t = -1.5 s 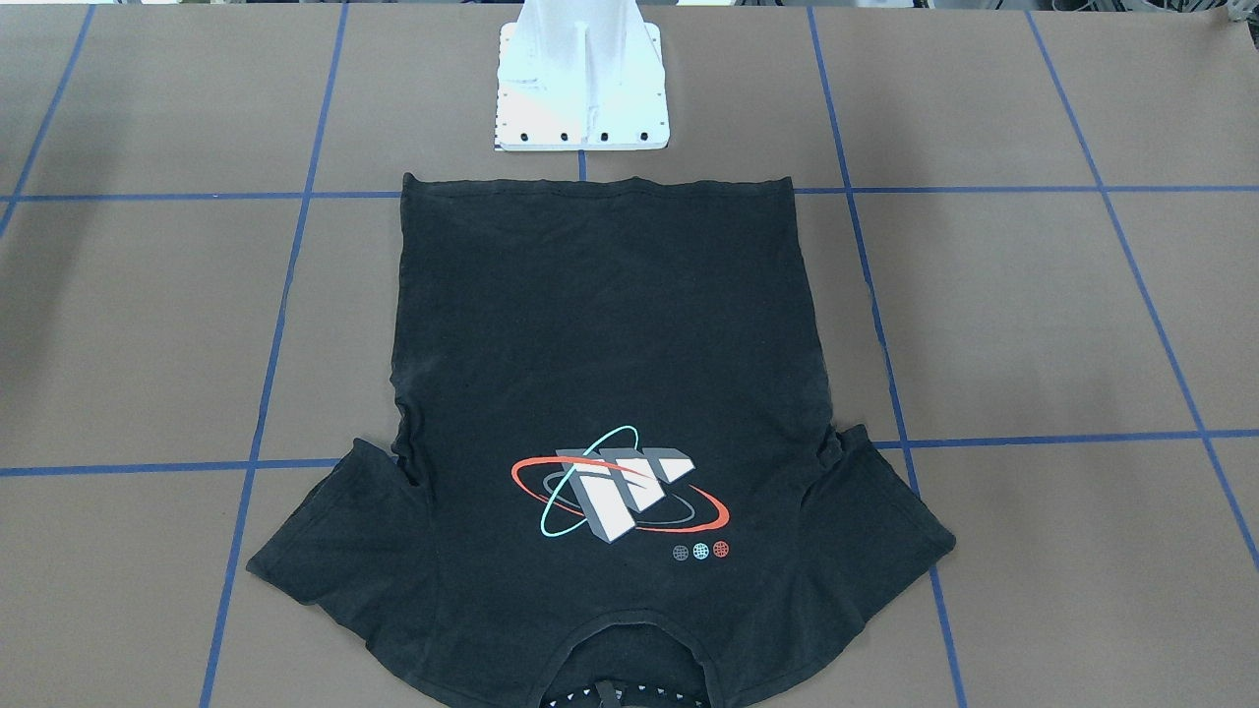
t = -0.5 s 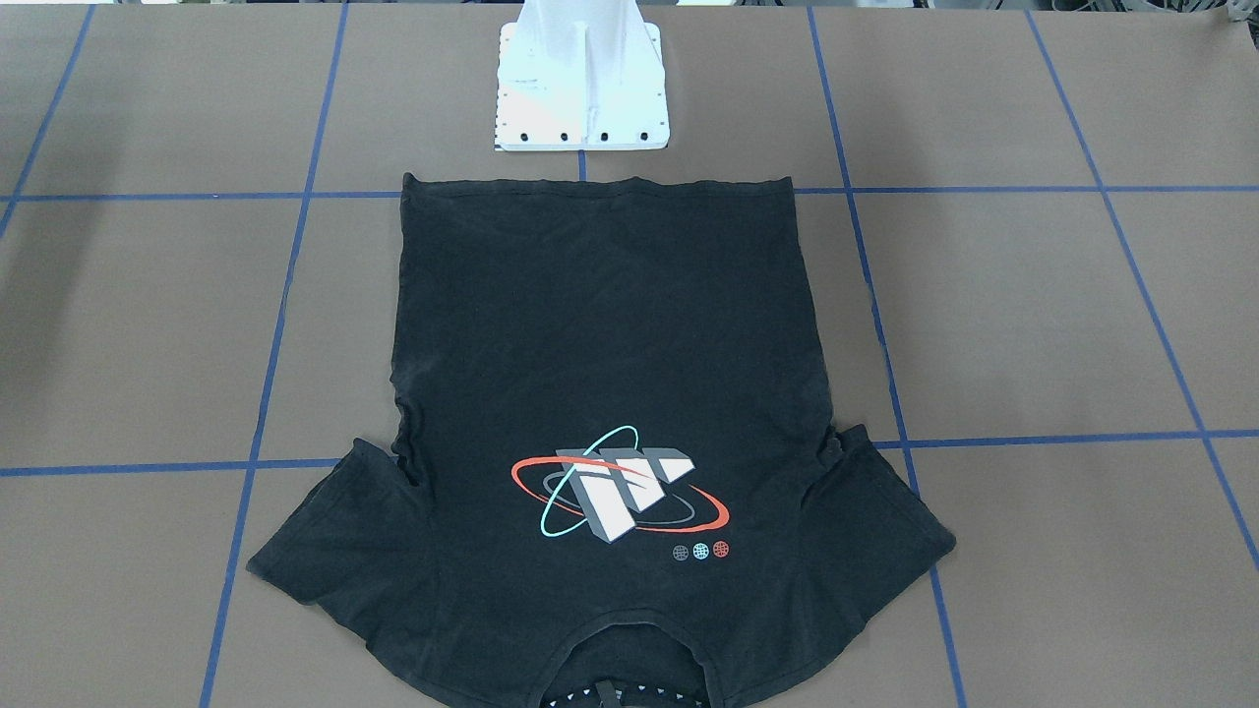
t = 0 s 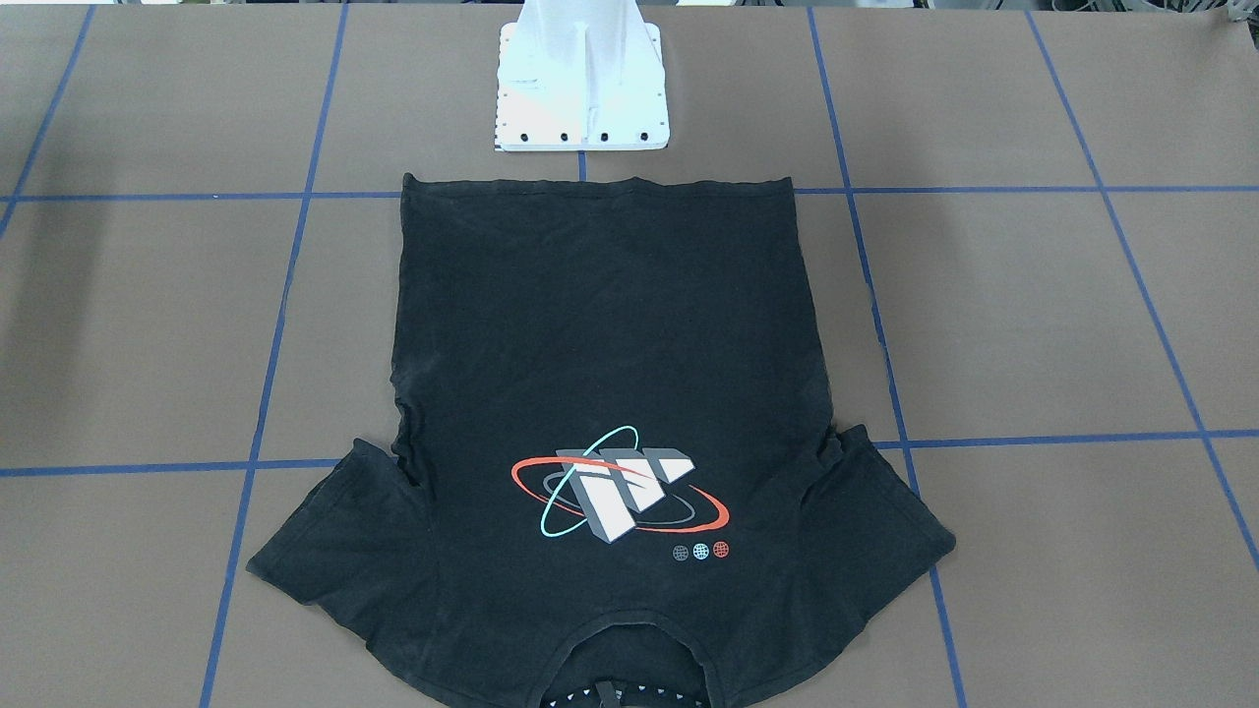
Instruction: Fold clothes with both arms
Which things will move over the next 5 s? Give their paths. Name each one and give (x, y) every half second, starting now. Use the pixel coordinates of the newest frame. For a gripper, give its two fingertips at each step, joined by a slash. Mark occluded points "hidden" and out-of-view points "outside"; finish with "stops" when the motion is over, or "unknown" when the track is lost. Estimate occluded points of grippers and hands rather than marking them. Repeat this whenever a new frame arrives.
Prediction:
robot's right gripper: outside outside outside (82, 432)/outside (229, 516)/(148, 531) (291, 545)/(221, 552) (306, 569)/(241, 576) (295, 570)/(235, 575) (277, 576)/(264, 577) (284, 571)/(282, 571) (350, 557)/(349, 557)

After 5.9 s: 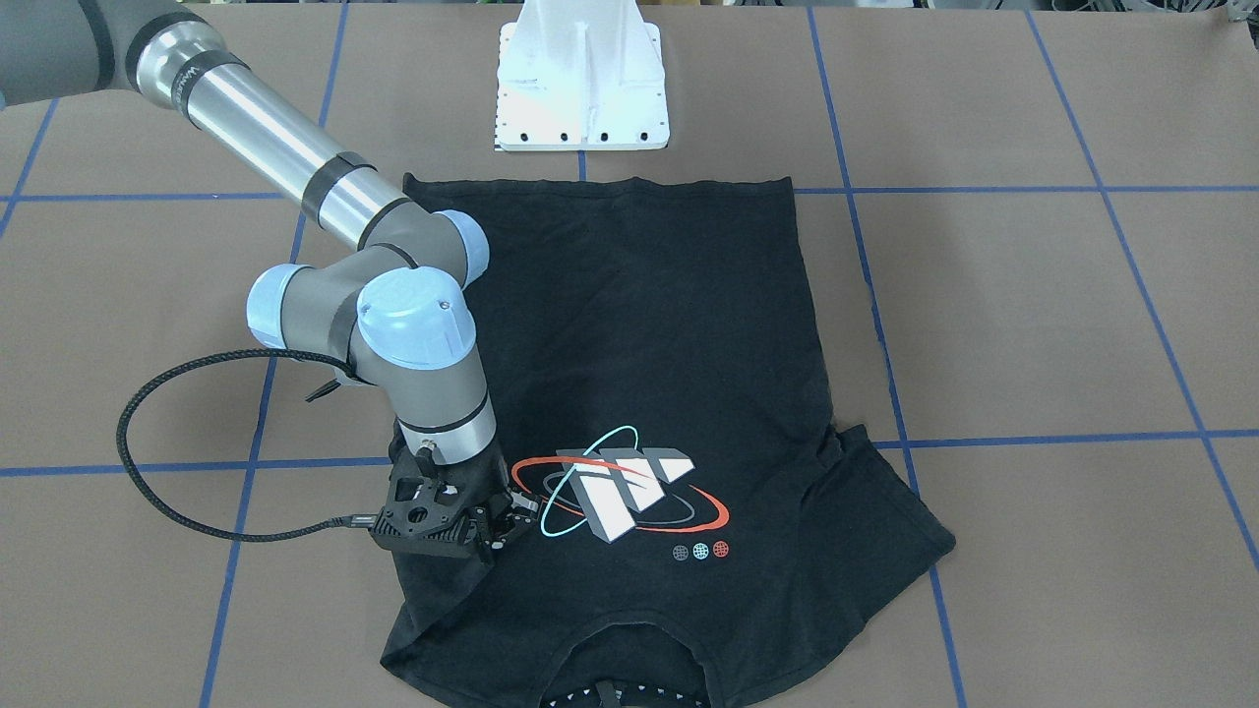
robot's left gripper: outside outside outside outside outside/(1183, 442) (1083, 523)/(1010, 515) (993, 542)/(925, 537) (974, 544)/(923, 541) stops
robot's right gripper: (492, 556)/(490, 556) (508, 568)/(507, 568) (549, 567)/(510, 562) (552, 551)/(471, 541) (412, 455)/(326, 457) (207, 380)/(114, 391) (141, 367)/(48, 381) stops

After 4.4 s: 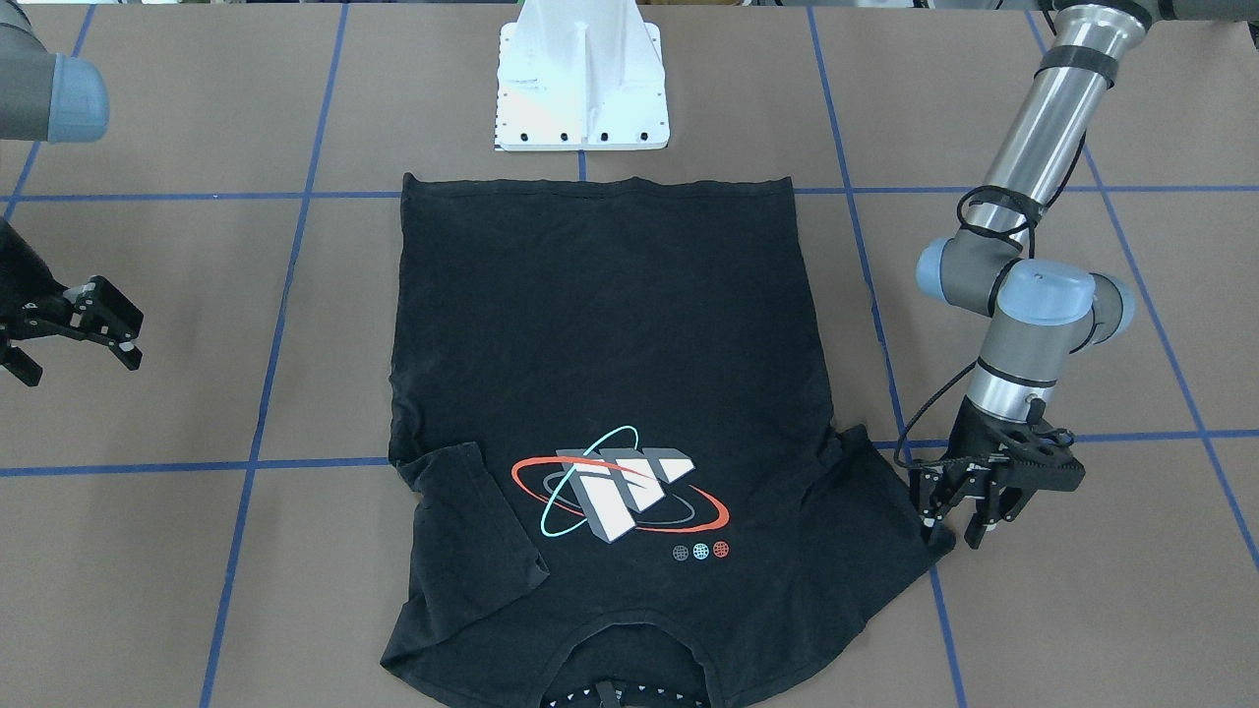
robot's left gripper: (968, 544)/(926, 541) (966, 545)/(928, 541) (958, 545)/(933, 543) (945, 544)/(941, 544) (924, 542)/(924, 542) (860, 565)/(860, 565) (761, 555)/(761, 555) (708, 546)/(708, 546) (705, 548)/(705, 548) (713, 541)/(677, 544) (762, 452)/(685, 440)
robot's right gripper: (135, 365)/(43, 380) (135, 365)/(42, 380) (135, 366)/(42, 381) (134, 366)/(42, 381) (134, 366)/(42, 381) (134, 366)/(42, 381) (134, 366)/(41, 380) (133, 366)/(41, 381) (134, 366)/(42, 381) (136, 367)/(43, 381) (171, 354)/(85, 361)

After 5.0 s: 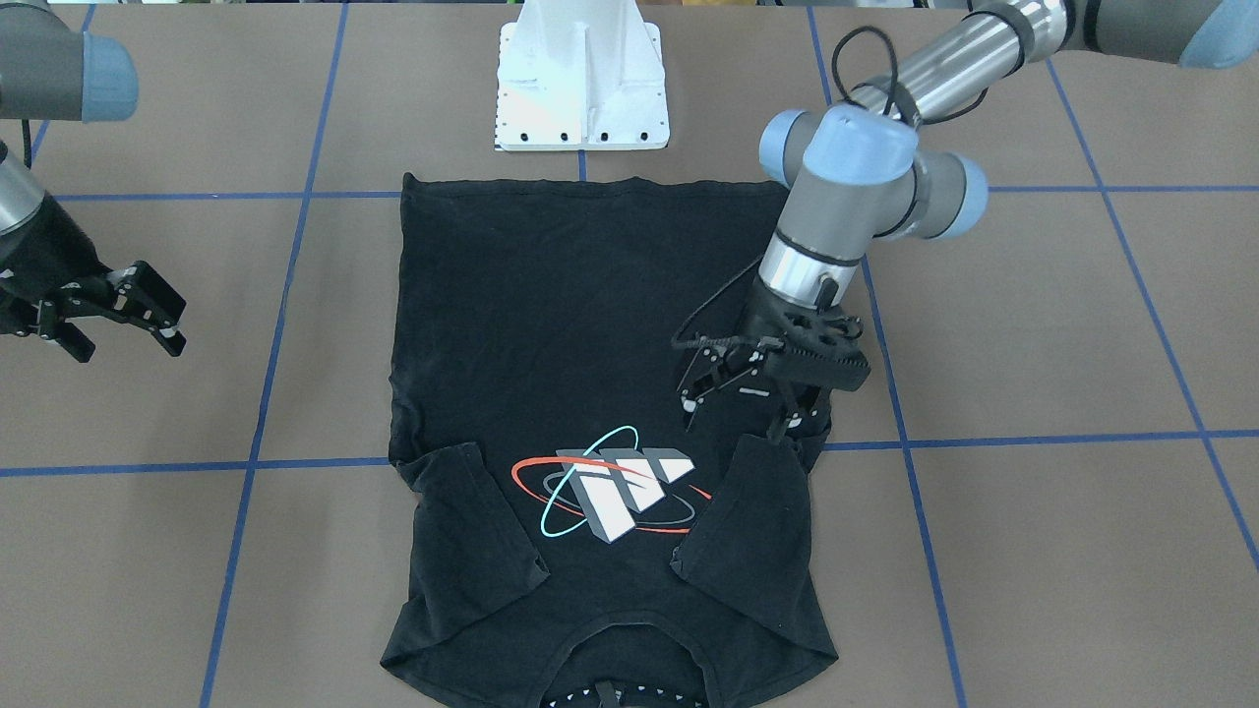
robot's left gripper: (770, 438)/(693, 425) (820, 302)/(748, 281) (803, 232)/(740, 215) (796, 184)/(739, 174) (808, 187)/(752, 181) (807, 191)/(756, 185) (798, 191)/(763, 188) (796, 190)/(763, 186) (795, 190)/(765, 187) stops
robot's right gripper: (181, 349)/(96, 356) (309, 279)/(235, 281) (352, 193)/(282, 197) (352, 169)/(283, 173) stops

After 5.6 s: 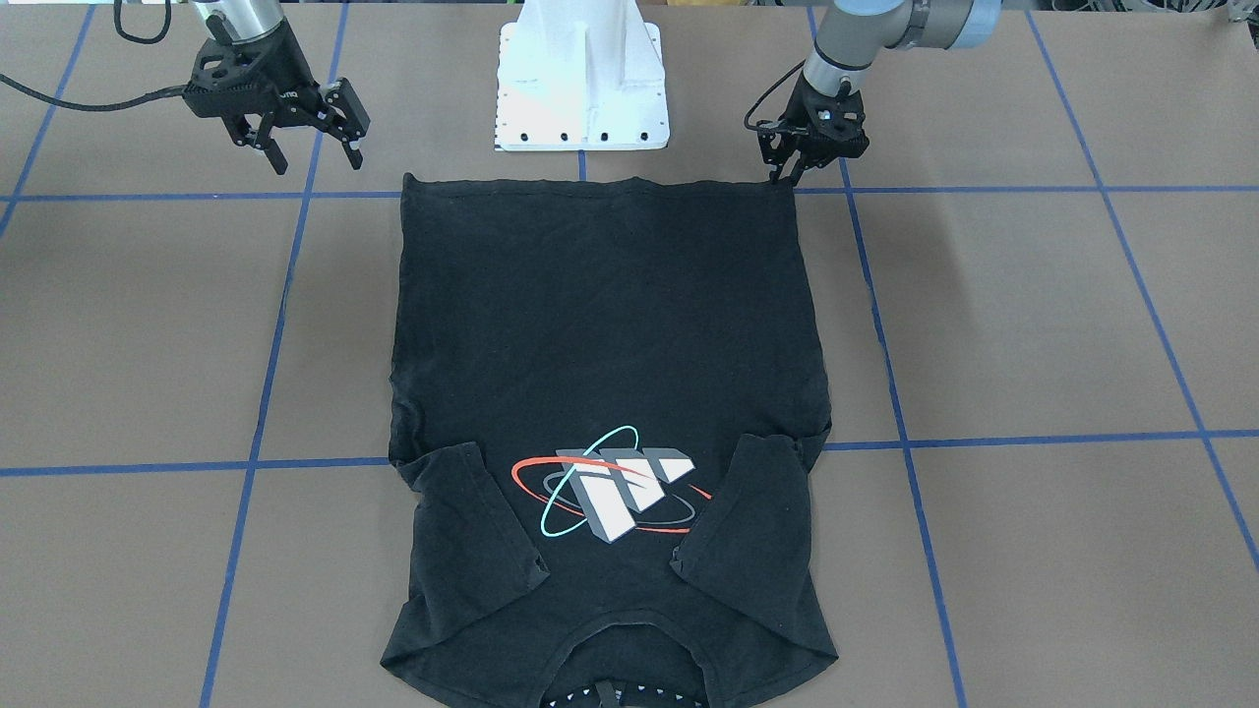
black T-shirt with logo: (610, 448) (610, 448) (610, 448) (610, 448) (610, 448) (610, 448) (610, 448) (609, 447) (608, 446) (607, 428) (606, 366)
robot's left gripper: (792, 185)/(773, 183) (782, 183)/(782, 183) (780, 181)/(780, 181) (777, 181)/(777, 180) (775, 180)/(775, 180) (775, 179)/(774, 179) (774, 179)/(773, 179) (774, 179)/(774, 178) (771, 174)/(771, 174) (765, 122)/(764, 122) (770, 40)/(770, 40)
robot's right gripper: (357, 168)/(288, 173) (358, 167)/(289, 173) (374, 167)/(306, 171) (416, 167)/(354, 170) (431, 183)/(375, 185) (424, 187)/(392, 187) (421, 187)/(399, 187) (422, 186)/(401, 186) (413, 186)/(411, 186) (412, 155)/(411, 155) (389, 77)/(387, 77)

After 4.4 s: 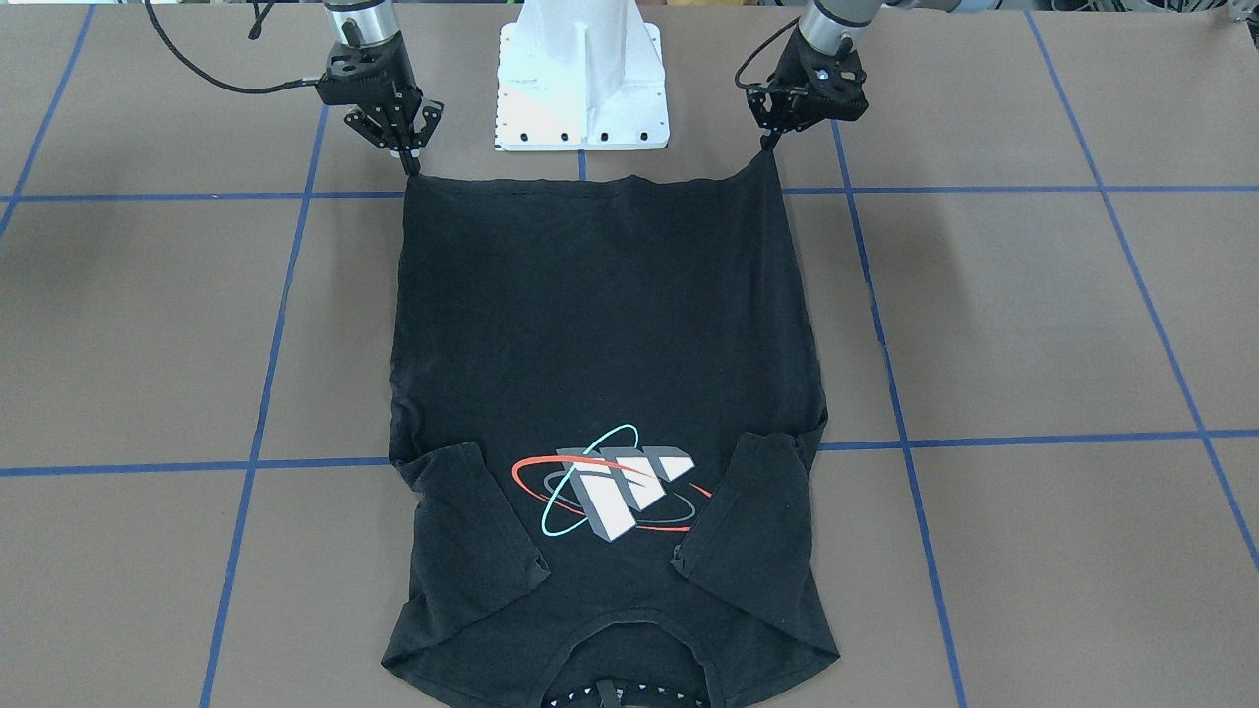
black T-shirt with logo: (608, 444) (606, 383) (605, 321) (606, 314) (609, 352) (610, 375) (611, 389) (612, 404) (613, 413) (615, 422) (616, 428)
robot's left gripper: (766, 146)/(766, 146) (769, 60)/(768, 60) outside (774, 46)/(774, 46) (792, 159)/(791, 159) (826, 240)/(826, 240) (846, 291)/(845, 291) (840, 346)/(839, 346) (846, 414)/(846, 414) (860, 480)/(860, 480) (861, 512)/(860, 512)
robot's right gripper: (415, 173)/(413, 173) (391, 92)/(390, 92) (390, 36)/(389, 36) (392, 52)/(391, 52) (417, 139)/(415, 139) (383, 186)/(381, 186) (372, 271)/(370, 270) (373, 354)/(371, 354) (372, 438)/(371, 438) (371, 500)/(369, 499) (369, 515)/(367, 514)

